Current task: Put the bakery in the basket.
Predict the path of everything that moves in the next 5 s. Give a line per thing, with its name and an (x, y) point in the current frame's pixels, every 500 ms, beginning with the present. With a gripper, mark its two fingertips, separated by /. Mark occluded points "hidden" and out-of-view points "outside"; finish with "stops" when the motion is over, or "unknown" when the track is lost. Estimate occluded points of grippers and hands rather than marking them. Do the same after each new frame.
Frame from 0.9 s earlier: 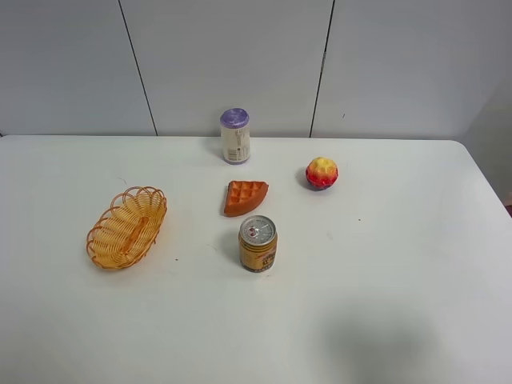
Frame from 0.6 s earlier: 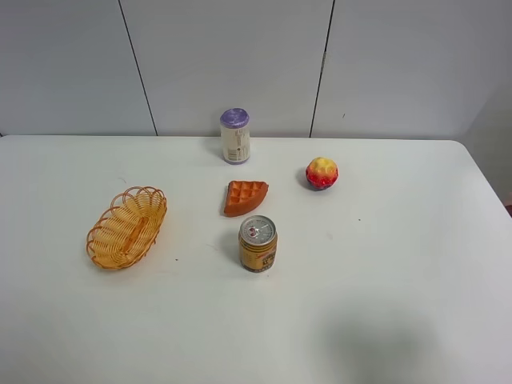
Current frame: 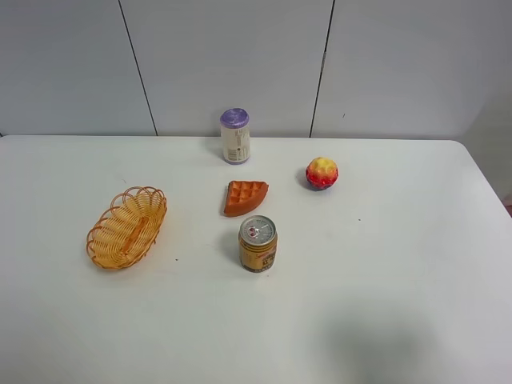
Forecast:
brown waffle wedge: (244, 197) (244, 197) (244, 197) (244, 197) (244, 197) (244, 197) (244, 197) (244, 192) (227, 154) (171, 135) (133, 180)
black robot gripper: outside outside (123, 130)/(120, 119) (204, 159)/(184, 145) (259, 185)/(227, 169) (259, 202)/(227, 184) (257, 209)/(229, 192) (255, 204)/(233, 188) (237, 166)/(218, 150) (182, 149)/(164, 132) (144, 192)/(126, 176)

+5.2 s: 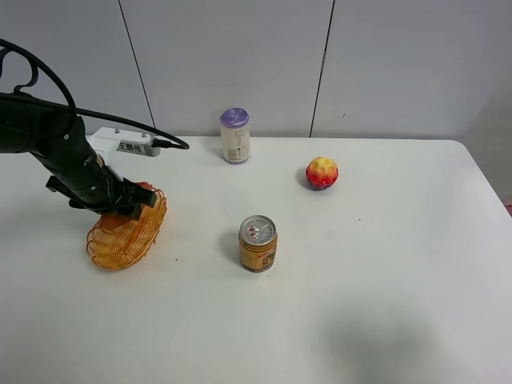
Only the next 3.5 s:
brown waffle wedge: (126, 207) (131, 222) (136, 230) stops
black robot gripper: (137, 218)/(118, 202) (143, 226)/(120, 211) (153, 220)/(117, 202) (91, 145)/(90, 135) outside outside outside outside

